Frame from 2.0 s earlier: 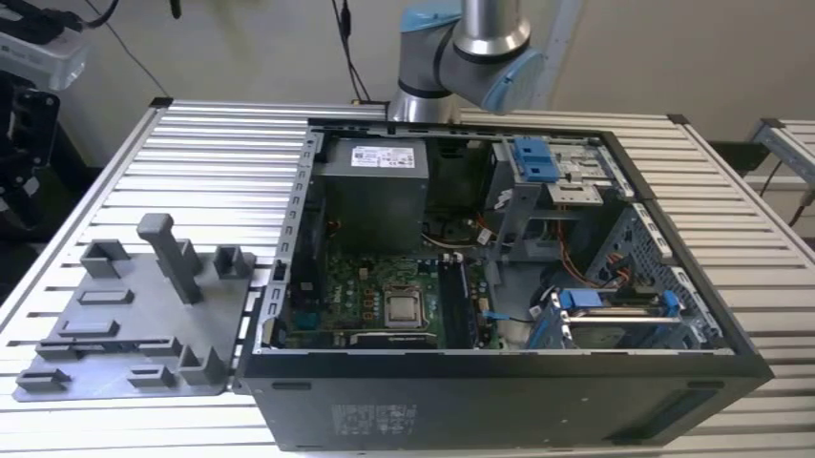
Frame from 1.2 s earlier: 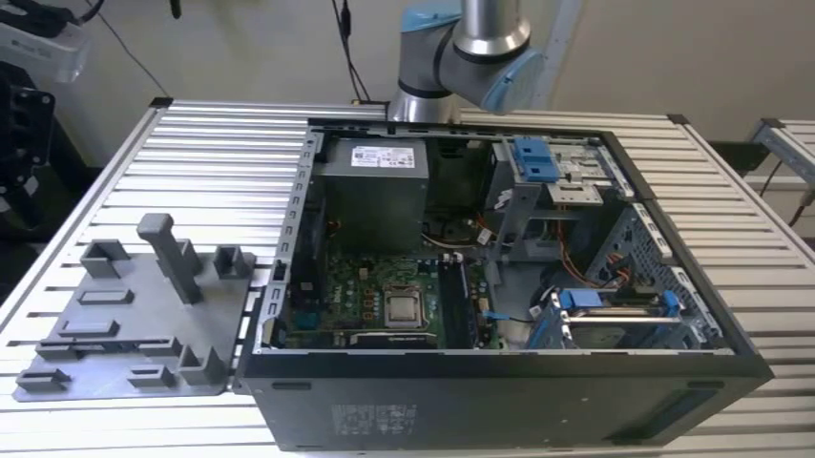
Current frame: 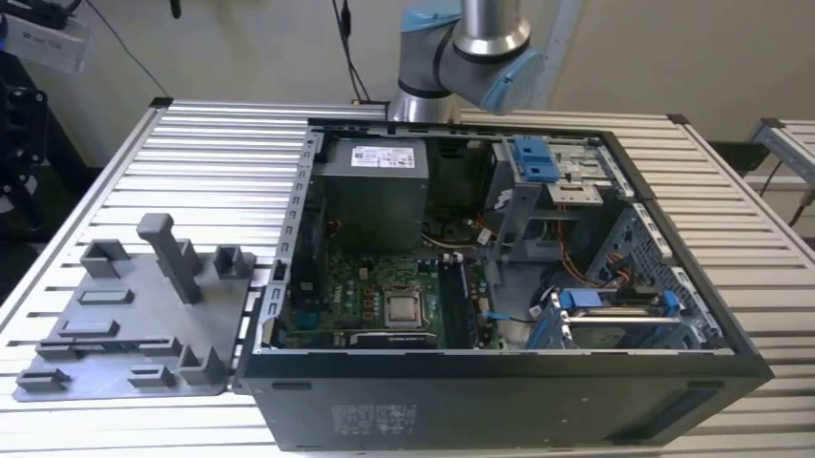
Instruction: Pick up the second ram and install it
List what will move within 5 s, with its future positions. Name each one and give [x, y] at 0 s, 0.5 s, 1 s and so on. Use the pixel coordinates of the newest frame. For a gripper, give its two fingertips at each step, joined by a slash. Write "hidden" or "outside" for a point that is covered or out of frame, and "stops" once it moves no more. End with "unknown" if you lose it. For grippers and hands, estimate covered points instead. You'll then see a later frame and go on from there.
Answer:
gripper: [29, 234]/[28, 234] [29, 234]/[28, 234] [29, 234]/[28, 235] [36, 228]/[22, 241] [40, 223]/[16, 246] [40, 223]/[16, 246] [42, 221]/[18, 244] stops

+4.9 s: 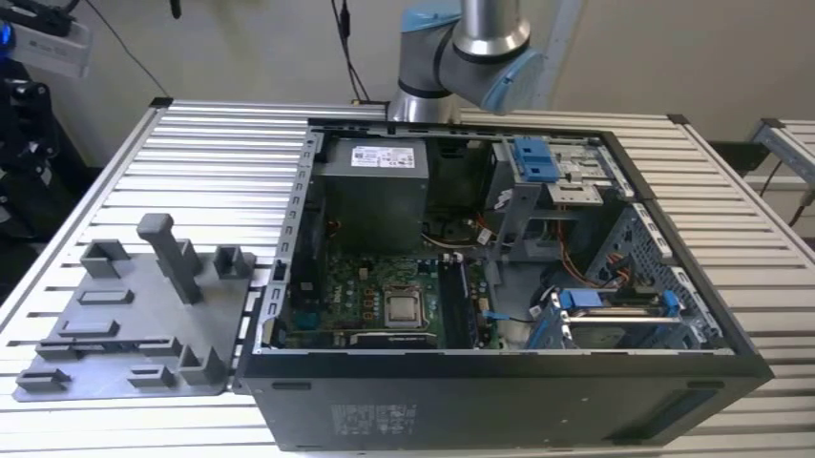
gripper: [46, 221]/[24, 244] [48, 225]/[27, 248] [49, 228]/[28, 251] [47, 231]/[26, 254] [46, 234]/[25, 256] [45, 236]/[23, 259] [44, 238]/[23, 261] [44, 241]/[23, 264] [46, 245]/[26, 268] [49, 249]/[29, 272] [52, 253]/[32, 276]

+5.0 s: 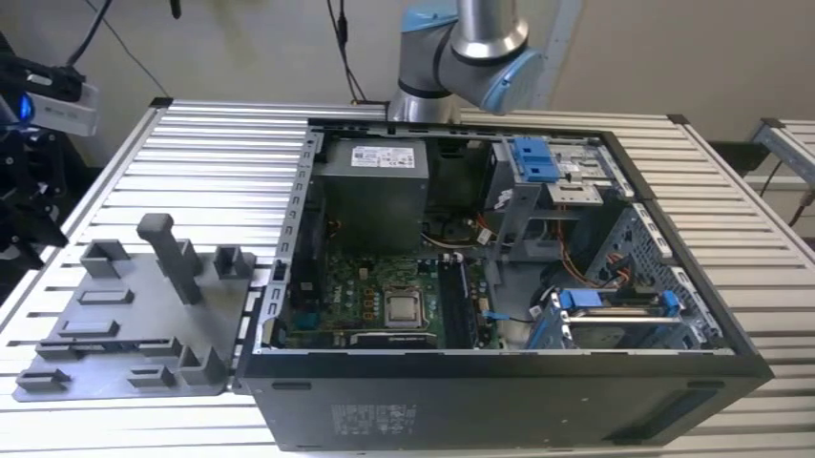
gripper: [52, 253]/[32, 276] [55, 257]/[35, 279] [57, 260]/[38, 283] [59, 263]/[40, 286] [62, 266]/[43, 289] [64, 269]/[45, 291] [66, 272]/[47, 294] [67, 274]/[49, 297] [69, 277]/[51, 299] stops

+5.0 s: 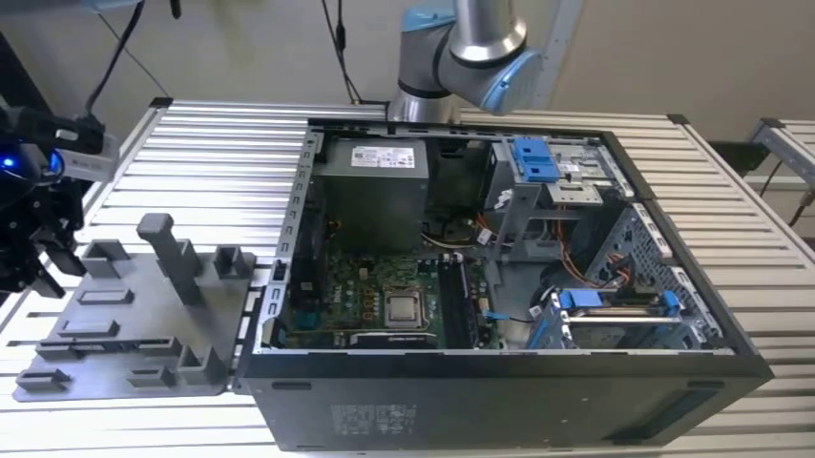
gripper: [72, 282]/[55, 304] [74, 284]/[56, 306] [75, 286]/[58, 308] [77, 288]/[60, 310] [78, 290]/[61, 312] [80, 293]/[63, 315] [81, 295]/[65, 317] [83, 298]/[67, 320] [85, 302]/[69, 323] [88, 307]/[72, 329] [90, 310]/[75, 332]

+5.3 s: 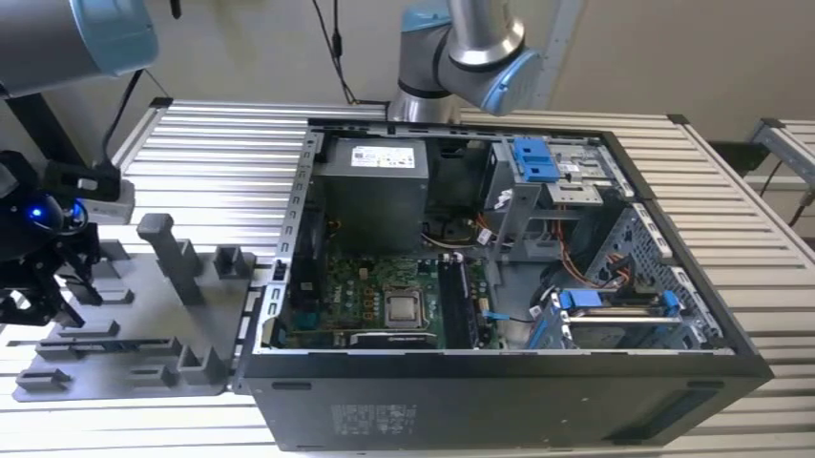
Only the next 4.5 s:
gripper: [91, 311]/[76, 333] [91, 311]/[76, 333] [92, 312]/[76, 334] [93, 316]/[78, 337] [94, 320]/[79, 342] [94, 329]/[79, 351] [97, 333]/[83, 356] [101, 335]/[88, 358] [103, 337]/[91, 360] [105, 339]/[93, 362]

